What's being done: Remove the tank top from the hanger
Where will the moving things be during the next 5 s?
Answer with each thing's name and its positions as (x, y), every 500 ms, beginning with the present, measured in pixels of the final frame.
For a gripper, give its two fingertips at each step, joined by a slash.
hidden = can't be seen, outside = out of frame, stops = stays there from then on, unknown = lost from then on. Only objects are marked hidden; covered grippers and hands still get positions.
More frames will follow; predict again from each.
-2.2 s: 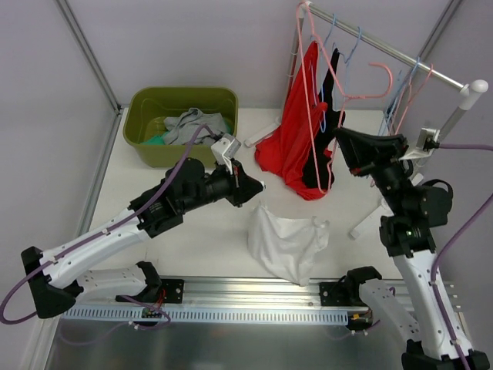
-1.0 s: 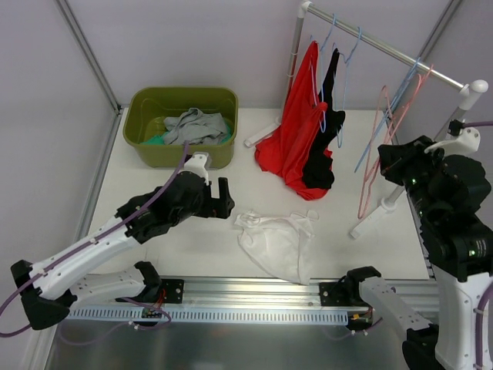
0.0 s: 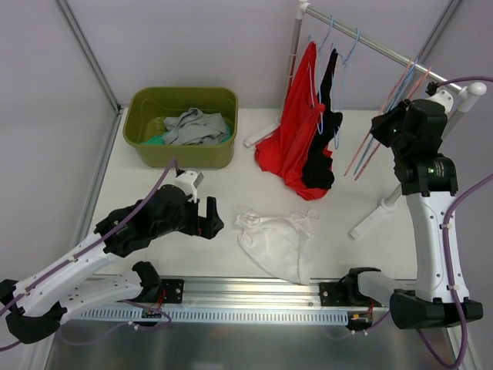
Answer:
white tank top: (278, 244) (278, 244) (281, 242) (278, 239) (244, 214) (194, 124) (183, 126) stops
pink wire hanger: (377, 119) (385, 114) (390, 114) (393, 116) (389, 116) (390, 117) (390, 117) (384, 117) (381, 117) (379, 116) (375, 115)
robot's left gripper: (197, 216)/(223, 224) (241, 212)/(265, 225) (267, 231)/(288, 248) (277, 238)/(278, 239) (246, 197)/(247, 198) (185, 90)/(186, 90) (159, 114)/(185, 103) (154, 187)/(180, 182) (160, 205)/(185, 204) (165, 207)/(190, 208) (167, 207)/(192, 209)
robot's right gripper: (376, 119)/(377, 119) (370, 128)/(397, 143) (353, 211)/(382, 206) (351, 247)/(380, 233) (351, 256)/(379, 241) (349, 254)/(377, 239) (340, 237)/(364, 226) (336, 149)/(359, 151) (343, 97)/(361, 99) (339, 98)/(343, 98) (344, 90)/(344, 90)

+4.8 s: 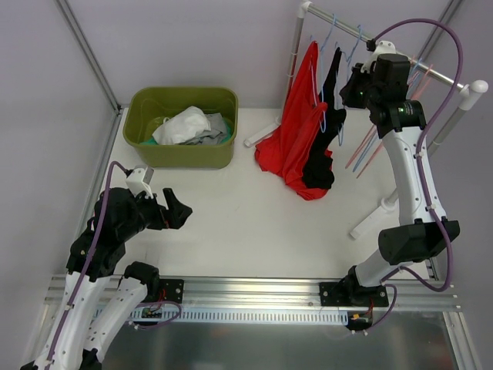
black tank top: (325, 132) (331, 131) (337, 154) (333, 187) (313, 198) (309, 200) (308, 202) (306, 203) (305, 203) (300, 203) (284, 206)
pink wire hanger: (377, 116) (373, 115) (378, 116) (387, 117) (390, 116) (389, 116) (385, 117) (380, 117) (377, 115) (374, 112) (370, 110)
blue wire hanger: (344, 87) (358, 85) (372, 121) (367, 169) (336, 173) (328, 174) (324, 176) (321, 176) (319, 178) (316, 189) (321, 214)
robot's left gripper: (166, 207)/(191, 208) (167, 208)/(192, 210) (168, 208)/(193, 210) (187, 168)/(205, 182) (256, 151)/(275, 175) (273, 136)/(284, 143) (279, 134)/(285, 137) (276, 134)/(277, 135) (279, 139)/(285, 142) (250, 136)/(251, 136) (221, 145)/(222, 146)
robot's right gripper: (343, 92)/(343, 92) (360, 82)/(360, 82) (377, 131)/(377, 131) (380, 215)/(380, 215) (347, 188)/(347, 188) (341, 192)/(341, 192) (338, 191)/(338, 191) (335, 194)/(336, 194) (335, 193)/(335, 193) (329, 208)/(329, 208) (351, 246)/(351, 246)

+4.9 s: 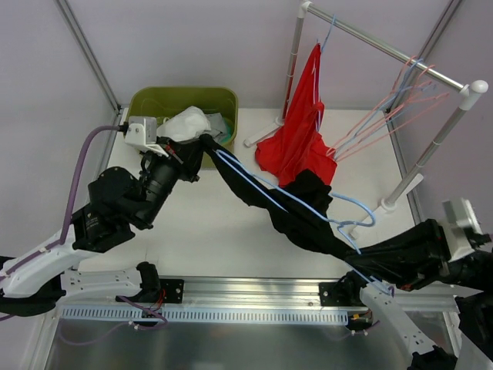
black tank top: (283, 204) (285, 214) (287, 224) (288, 231) (287, 231) (287, 231) (287, 231) (287, 231) (287, 231) (287, 231) (282, 235)
pink wire hanger: (371, 110) (370, 109) (370, 107) (370, 106) (370, 106) (372, 110) (374, 114) (385, 117) stops
blue wire hanger: (312, 216) (358, 204) (404, 193) (426, 185) (420, 163) (415, 152) (411, 142) (416, 139) (424, 139) stops
robot's left gripper: (205, 138)/(206, 138) (286, 199)/(286, 199) (251, 224)/(251, 224) (208, 211)/(235, 219) (196, 217)/(222, 230) (193, 218)/(218, 233) (194, 219)/(218, 233) (197, 218)/(222, 232) (251, 211)/(276, 225) (289, 234)/(309, 247) (284, 234)/(285, 235)
robot's right gripper: (346, 253)/(346, 252) (341, 116)/(341, 116) (438, 144)/(438, 144) (415, 211)/(415, 211) (410, 169)/(410, 169) (413, 133)/(413, 133) (399, 141)/(400, 141) (390, 140)/(408, 152) (402, 186)/(434, 206) (391, 228)/(426, 240) (389, 233)/(425, 242)

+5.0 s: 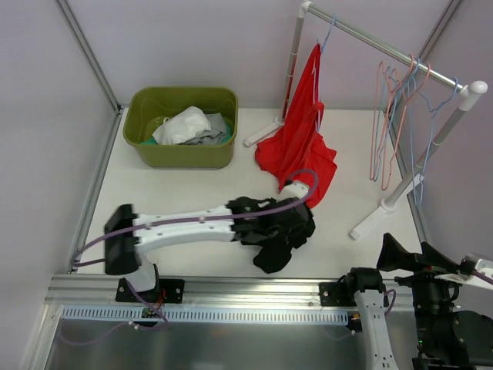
black tank top: (281, 235) (218, 115) (201, 119) (183, 124) (171, 128) stops
red tank top: (299, 140) (299, 140) (299, 140) (299, 140) (299, 140) (299, 140) (299, 140) (303, 130) (302, 152) (307, 184) (308, 205)
pink wire hanger: (387, 116) (387, 116) (382, 116) (378, 115) (374, 114) (371, 111) (370, 108) (370, 107) (379, 116) (390, 116) (387, 116)
blue wire hanger: (425, 139) (420, 139) (416, 136) (411, 133) (408, 130) (413, 127) (416, 126) (416, 122) (412, 129) (424, 139) (428, 139)
blue wire hanger: (319, 76) (319, 76) (319, 76) (319, 76) (319, 76) (319, 76) (318, 76) (333, 68) (333, 120) (337, 166) (343, 189)
robot's left gripper: (284, 229)/(285, 230) (207, 99)/(209, 99) (149, 83)/(172, 72) (135, 96)/(165, 83) (162, 200)/(189, 198) (161, 206)/(187, 205) (164, 204)/(190, 204) (165, 205)/(191, 205) (170, 177)/(194, 185) (274, 134)/(295, 159) (282, 133)/(283, 133)
robot's right gripper: (389, 233)/(425, 242) (389, 233)/(425, 242) (381, 233)/(416, 239) (344, 192)/(368, 185) (319, 96)/(339, 97) (309, 91)/(320, 91) (314, 85)/(314, 85) (332, 78)/(332, 78) (330, 142)/(330, 142) (343, 204)/(343, 204) (349, 229)/(349, 229)

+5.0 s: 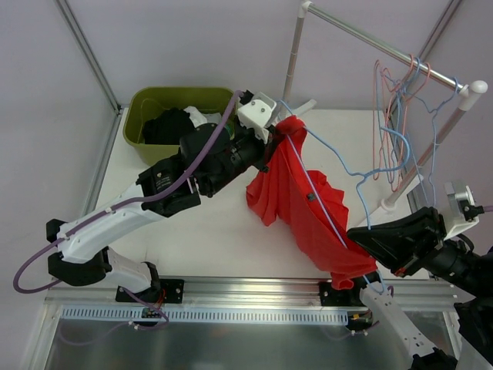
red tank top: (308, 205) (303, 215) (303, 224) (297, 221) (294, 221) stops
pink wire hanger: (387, 116) (384, 116) (378, 116) (372, 109) (369, 103) (369, 99) (369, 101) (370, 105) (374, 111) (374, 112) (370, 105)
blue wire hanger: (428, 139) (419, 138) (412, 131) (416, 126) (418, 121) (418, 120) (418, 123) stops
blue wire hanger: (343, 189) (348, 214) (359, 118) (383, 86) (348, 99) (336, 111) (336, 98) (340, 109) (344, 95) (352, 94) (360, 100)
robot's left gripper: (282, 133)/(283, 133) (244, 130)/(245, 130) (280, 220)/(280, 220) (252, 232)/(253, 232) (220, 222)/(247, 228) (195, 208)/(224, 219) (192, 219)/(218, 235) (189, 218)/(215, 233) (188, 218)/(214, 233) (187, 218)/(213, 233) (194, 215)/(221, 228)
robot's right gripper: (349, 229)/(349, 229) (356, 277)/(356, 277) (343, 168)/(343, 168) (357, 113)/(357, 113) (327, 130)/(327, 130) (321, 119)/(321, 119) (320, 99)/(320, 99) (328, 113)/(328, 113) (323, 90)/(323, 90) (328, 103)/(328, 103) (312, 105)/(336, 122)

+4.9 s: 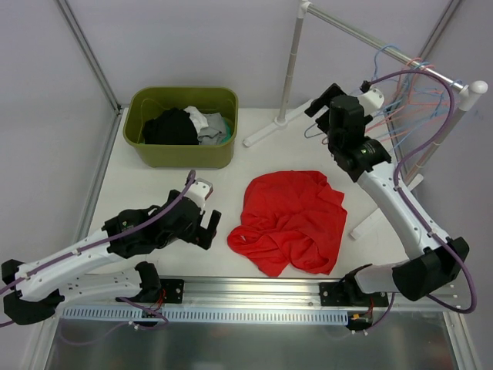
red tank top: (290, 223) (290, 223) (292, 223) (278, 227) (245, 170) (210, 137) (176, 110) (155, 82) (150, 69) (153, 79) (152, 88)
pink wire hanger: (371, 107) (370, 100) (372, 101) (370, 106) (373, 110) (379, 113) (386, 116) stops
blue wire hanger: (416, 129) (416, 119) (417, 123) (417, 125) (413, 126) (416, 130) (420, 135) (425, 138) (426, 139) (422, 138) (419, 138)
blue wire hanger: (360, 103) (358, 92) (359, 89) (357, 98) (359, 95) (364, 98) (368, 103) (371, 103) (370, 101) stops
robot's left gripper: (188, 217)/(215, 232) (234, 208)/(261, 221) (278, 224)/(299, 240) (280, 234)/(281, 235) (235, 143)/(237, 143) (161, 66)/(163, 66) (148, 67)/(150, 66) (137, 42)/(139, 41) (137, 26)/(139, 25) (127, 38)/(129, 38) (145, 55)/(146, 54)
robot's right gripper: (315, 102)/(336, 120) (338, 142)/(363, 148) (374, 250)/(399, 232) (365, 266)/(387, 245) (360, 261)/(383, 243) (359, 260)/(382, 243) (350, 254)/(374, 239) (345, 253)/(369, 238) (338, 252)/(361, 238) (335, 251)/(358, 237) (331, 249)/(353, 237)

